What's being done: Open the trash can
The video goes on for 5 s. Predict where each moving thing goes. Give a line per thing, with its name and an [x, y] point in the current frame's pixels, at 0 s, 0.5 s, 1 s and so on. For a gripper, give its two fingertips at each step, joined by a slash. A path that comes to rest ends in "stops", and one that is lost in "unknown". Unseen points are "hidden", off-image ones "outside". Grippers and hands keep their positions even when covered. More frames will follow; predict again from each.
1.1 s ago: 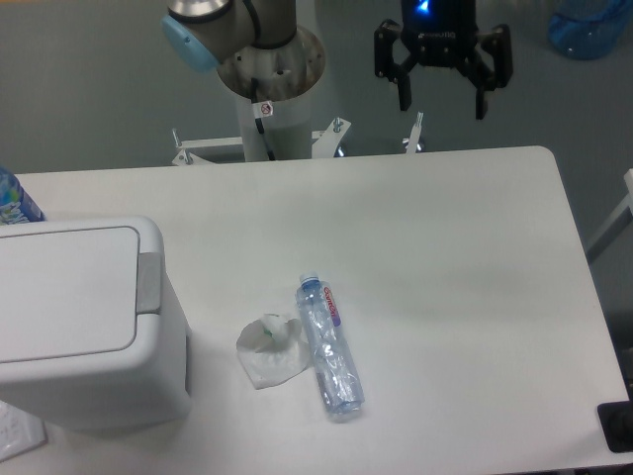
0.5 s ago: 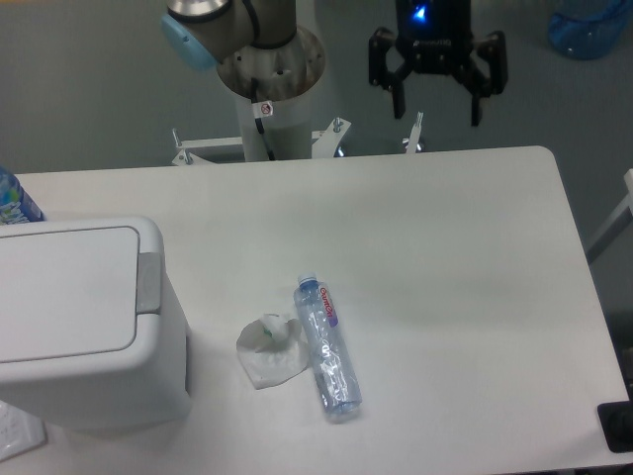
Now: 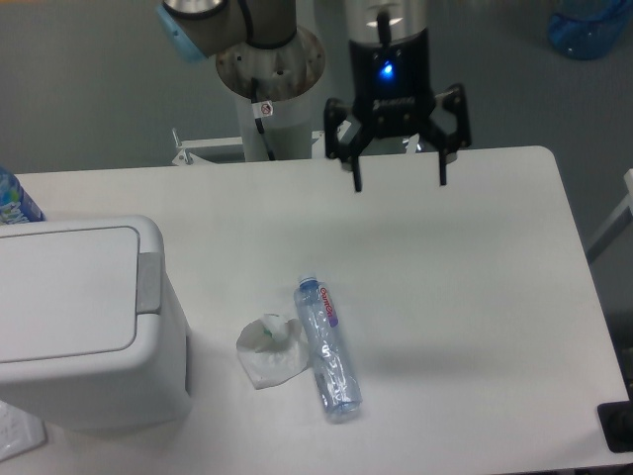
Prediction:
white trash can lid: [63, 294] [63, 294] [63, 294] [63, 294] [63, 294] [63, 294] [63, 294] [63, 294] [63, 294] [44, 274] hidden
gripper: [423, 196]/[345, 205] [355, 232]/[277, 240] [292, 256]/[213, 256] [251, 286]/[173, 283] [229, 299]/[150, 295] [221, 302]/[142, 298] [214, 306]/[136, 302] stops

